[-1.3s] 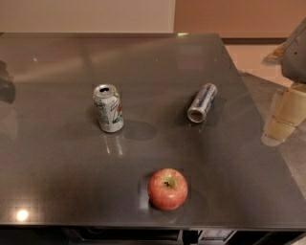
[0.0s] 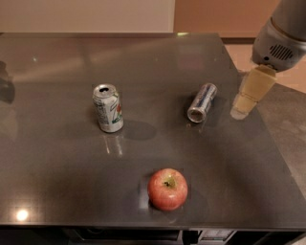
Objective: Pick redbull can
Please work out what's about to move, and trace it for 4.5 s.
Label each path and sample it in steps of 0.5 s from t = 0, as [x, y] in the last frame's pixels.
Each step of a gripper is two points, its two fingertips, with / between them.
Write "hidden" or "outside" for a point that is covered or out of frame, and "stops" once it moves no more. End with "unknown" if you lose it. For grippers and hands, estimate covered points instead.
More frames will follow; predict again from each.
silver and blue Red Bull can: [203, 102] [203, 102] [203, 102] [203, 102] [203, 102] [204, 102] [208, 101] [208, 100] [205, 92] [202, 84]
robot gripper: [237, 116]/[256, 62] [217, 105]/[252, 66] [198, 96]/[250, 70] [190, 95]/[249, 80] [185, 97]/[245, 91] [186, 101]/[237, 97] [195, 104]/[222, 103] [196, 101]/[218, 99] [194, 93]/[214, 90] [191, 86]/[211, 82]

